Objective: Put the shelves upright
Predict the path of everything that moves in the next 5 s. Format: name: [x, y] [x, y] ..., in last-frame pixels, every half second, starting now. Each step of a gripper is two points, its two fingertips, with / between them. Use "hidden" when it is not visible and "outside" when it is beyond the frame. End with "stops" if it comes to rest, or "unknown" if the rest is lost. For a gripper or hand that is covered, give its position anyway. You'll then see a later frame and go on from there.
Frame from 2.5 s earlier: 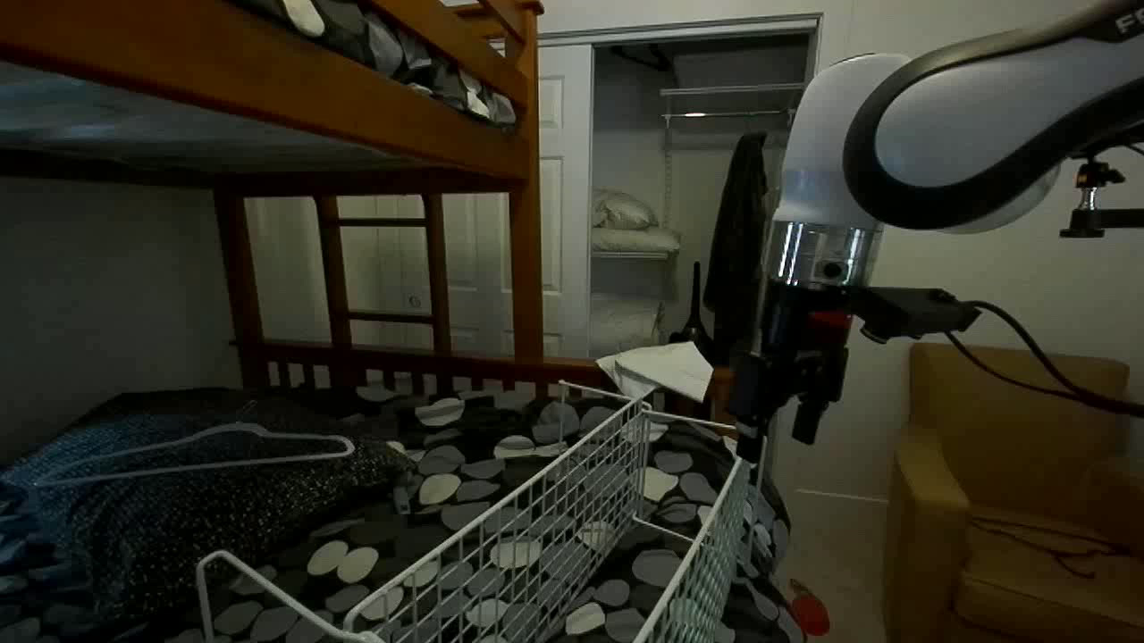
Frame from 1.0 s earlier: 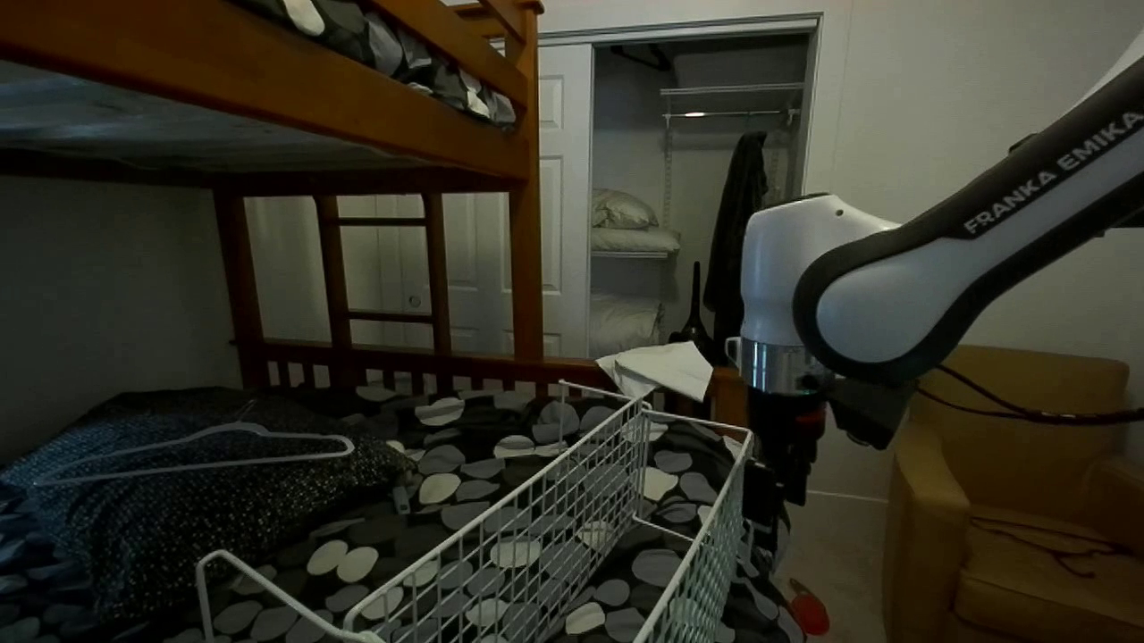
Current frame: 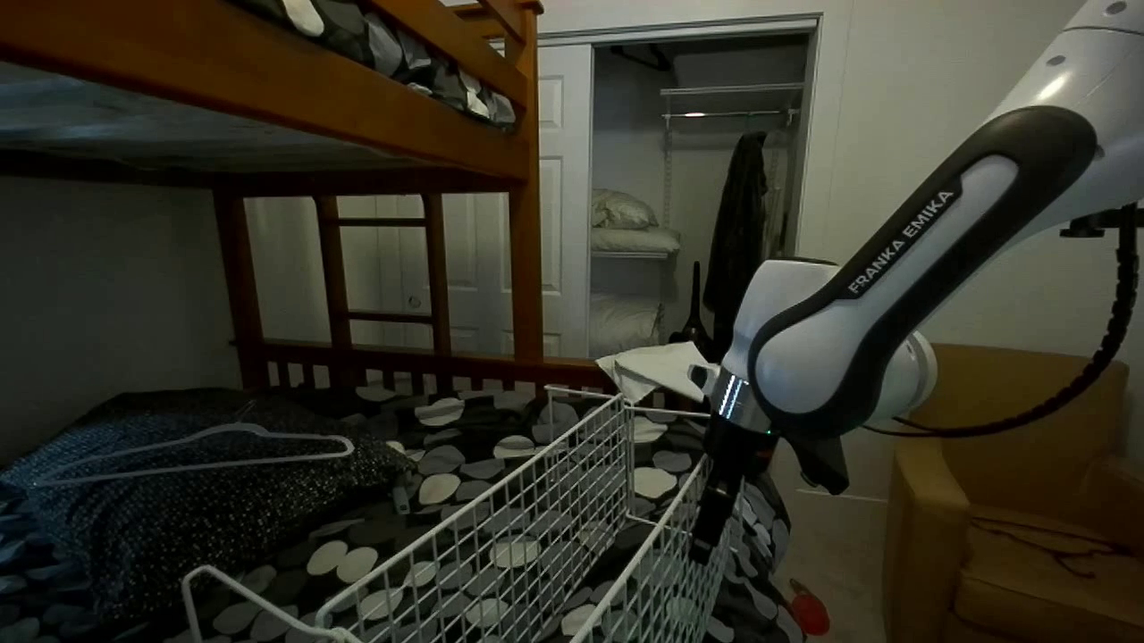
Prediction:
white wire shelf rack: [531, 570] [512, 560] [493, 552] [489, 551] [479, 547] [446, 531] [416, 515] [373, 494] [332, 482] [310, 476] [294, 473]
gripper: [709, 518]/[697, 559] [689, 504]/[678, 544] [663, 477]/[650, 519] [673, 491]/[661, 536] [652, 474]/[640, 518] [596, 425]/[583, 464] [558, 399]/[545, 435] [492, 361]/[478, 395] [442, 345]/[424, 377] [409, 332]/[391, 365] [409, 333]/[389, 366]

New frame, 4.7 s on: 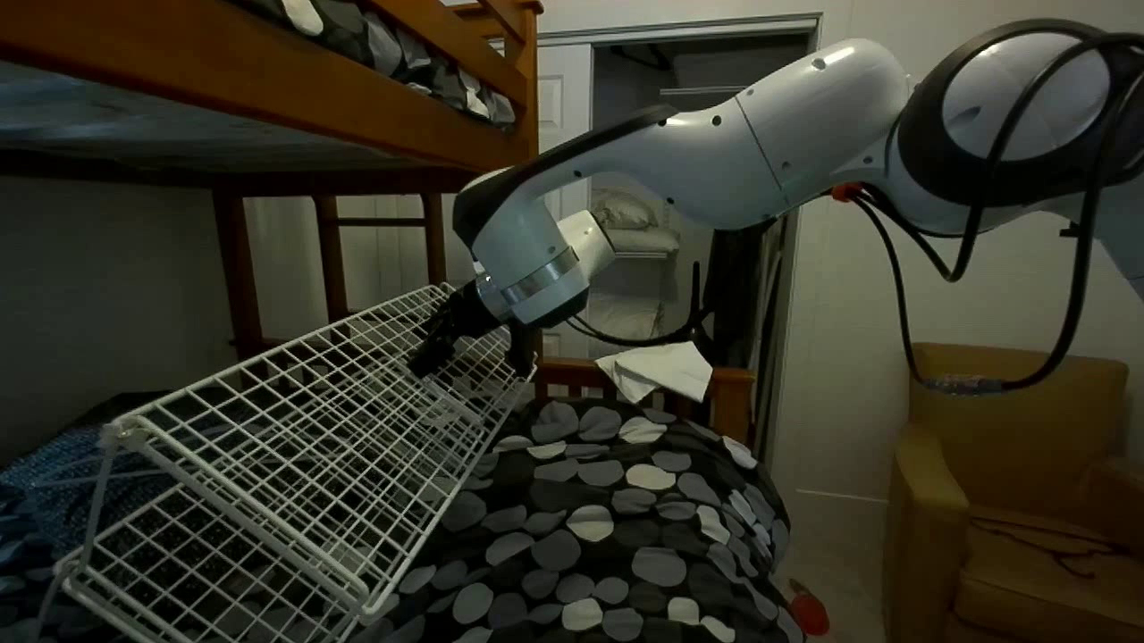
white wire shelf rack: [302, 475] [288, 472] [286, 472] [302, 473] [306, 472] [314, 467] [345, 460] [375, 453] [391, 451] stops
gripper: [413, 338]/[396, 371] [400, 324]/[375, 357] [398, 322]/[371, 347] [425, 323]/[397, 339] [442, 315]/[435, 318] [448, 296]/[448, 296] [493, 294]/[493, 294] [512, 295]/[512, 295] [512, 295]/[508, 295] [519, 285]/[477, 291] [548, 248]/[485, 262]

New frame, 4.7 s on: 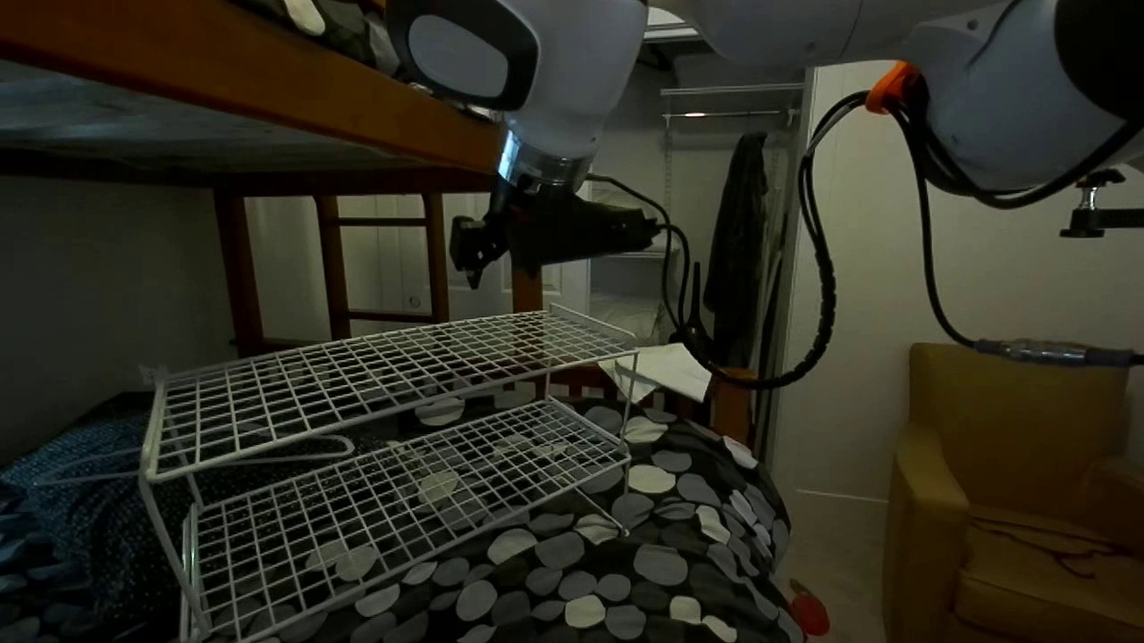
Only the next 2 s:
gripper: [528, 271]/[476, 280] [563, 245]/[500, 259] [616, 254]/[556, 274] [632, 263]/[571, 287] [636, 254]/[572, 279]

